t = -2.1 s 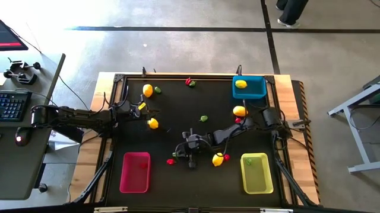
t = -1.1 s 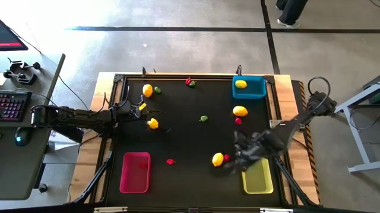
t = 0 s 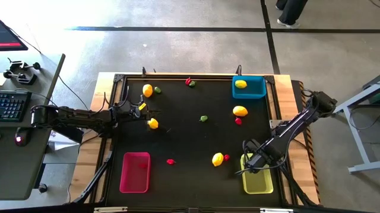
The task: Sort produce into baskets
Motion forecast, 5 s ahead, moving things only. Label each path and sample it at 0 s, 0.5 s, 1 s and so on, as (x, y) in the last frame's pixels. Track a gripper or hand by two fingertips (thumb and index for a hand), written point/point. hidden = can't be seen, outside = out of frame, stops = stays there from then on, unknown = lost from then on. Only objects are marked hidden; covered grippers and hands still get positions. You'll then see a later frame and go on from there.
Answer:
left gripper: (161, 110)/(161, 112) (161, 110)/(161, 112) (161, 110)/(161, 112) (162, 111)/(162, 113) (162, 113)/(162, 115) (161, 116)/(161, 119) (157, 116)/(152, 125) (156, 117)/(149, 128) (156, 118)/(150, 128) (157, 119)/(151, 128) (159, 121)/(155, 129)
right gripper: (253, 159)/(256, 163) (252, 156)/(258, 163) (250, 157)/(256, 164) (223, 156)/(226, 167) (209, 134)/(211, 140) (199, 119)/(200, 121) stops

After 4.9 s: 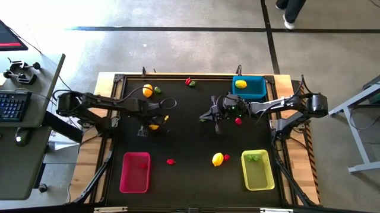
yellow lemon: (153, 125) (171, 125) (174, 132) (175, 136) (176, 138) (176, 137) (181, 133) hidden hidden hidden hidden
left gripper: (156, 121)/(151, 129) (173, 121)/(169, 130) (177, 128)/(171, 137) (178, 131)/(171, 140) (178, 133)/(173, 142) (180, 132)/(172, 142) (179, 123)/(173, 136) (179, 120)/(174, 134) (179, 120)/(175, 132) stops
right gripper: (199, 117)/(199, 118) (199, 118)/(199, 121) (189, 123)/(194, 135) (182, 128)/(187, 142) (178, 131)/(183, 144) (177, 133)/(180, 142) (179, 129)/(181, 139) (196, 117)/(197, 126) (217, 103)/(217, 112) (238, 89)/(236, 97) (243, 86)/(240, 94)

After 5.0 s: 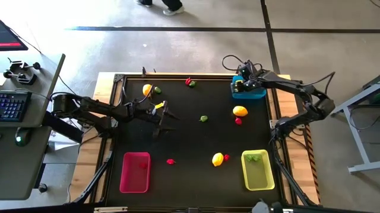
dark green pepper: (192, 84) (192, 84) (192, 84) (192, 84) (192, 84) (192, 84) (192, 84) (192, 84) (194, 84) (199, 94) (207, 127)
left gripper: (180, 120)/(176, 130) (180, 118)/(177, 128) (178, 117)/(176, 125) (174, 115)/(173, 116) stops
right gripper: (243, 86)/(240, 94) (243, 85)/(240, 95) (238, 80)/(234, 92) (214, 86)/(212, 96) (199, 84)/(197, 93) (193, 79)/(191, 87) (193, 80)/(191, 87) (193, 81)/(191, 86) (194, 81)/(193, 86) (199, 92)/(198, 97) (206, 125)/(207, 130)
hand on the right: outside outside outside outside outside (215, 206)/(215, 196) (210, 199)/(210, 188) (210, 201)/(211, 190) outside outside outside

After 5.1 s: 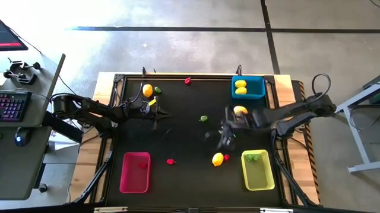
dark green pepper: (208, 135) hidden hidden hidden hidden (250, 167) stops
small red pepper: hidden hidden (238, 121) (238, 121) (238, 121) (238, 121) hidden hidden (227, 121) (212, 127) (194, 135)
left gripper: (172, 115)/(172, 117) (172, 113)/(172, 115) (172, 112)/(172, 114) (172, 112)/(172, 114) (172, 112)/(172, 114) (172, 112)/(172, 114) (172, 112)/(172, 114) (172, 112)/(172, 114) (172, 113)/(172, 115) (175, 121)/(175, 125) (179, 130)/(179, 136)
right gripper: (207, 133)/(208, 137) (230, 151)/(232, 155) (248, 165)/(251, 169) (247, 163)/(251, 169) (240, 158)/(246, 166) (233, 133)/(235, 142) (235, 121)/(236, 129) (237, 118)/(237, 124) (228, 118)/(229, 123) (212, 125)/(213, 129) (194, 134)/(195, 137)

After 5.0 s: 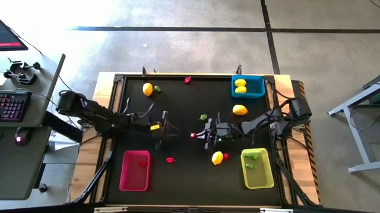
small red pepper: (194, 135) (191, 141) (190, 143) (185, 144) (170, 148) (160, 151) hidden hidden hidden (131, 167) (131, 167)
left gripper: (179, 130)/(179, 136) (188, 135)/(187, 140) (190, 140)/(188, 144) (184, 142)/(183, 145) (170, 146)/(168, 149) (153, 153)/(151, 156) (135, 162)/(132, 164) (134, 165)/(129, 166) (138, 161)/(129, 164) (148, 143)/(140, 148) (156, 116)/(148, 121)
right gripper: (194, 134)/(195, 137) (192, 140)/(192, 143) (191, 141)/(192, 145) (192, 139)/(192, 144) (193, 134)/(193, 141) (194, 130)/(193, 139) (194, 130)/(193, 139) (195, 128)/(194, 137) (195, 127)/(194, 136) (195, 123)/(194, 132) (196, 122)/(195, 130)

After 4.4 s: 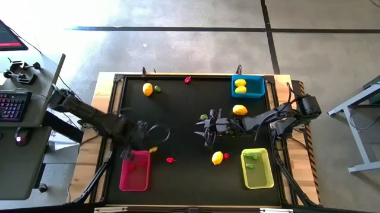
small green pepper: (157, 89) hidden hidden hidden hidden hidden hidden (180, 99) (182, 103) (186, 109) (186, 109)
left gripper: (146, 149)/(138, 154) (154, 122)/(147, 127) (162, 95)/(155, 99) (161, 88)/(154, 93) (161, 87)/(155, 91) (161, 88)/(157, 91) (169, 92)/(167, 95) (178, 96)/(176, 99) (183, 101)/(182, 104) (187, 107)/(186, 110) (186, 107)/(185, 111)
right gripper: (195, 124)/(194, 132) (196, 122)/(194, 130) (197, 120)/(195, 128) (197, 120)/(195, 128) (197, 120)/(195, 128) (196, 119)/(195, 128) (195, 116)/(192, 125) (193, 113)/(190, 122) (191, 110)/(188, 119) (188, 106)/(186, 117) (186, 108)/(186, 112)

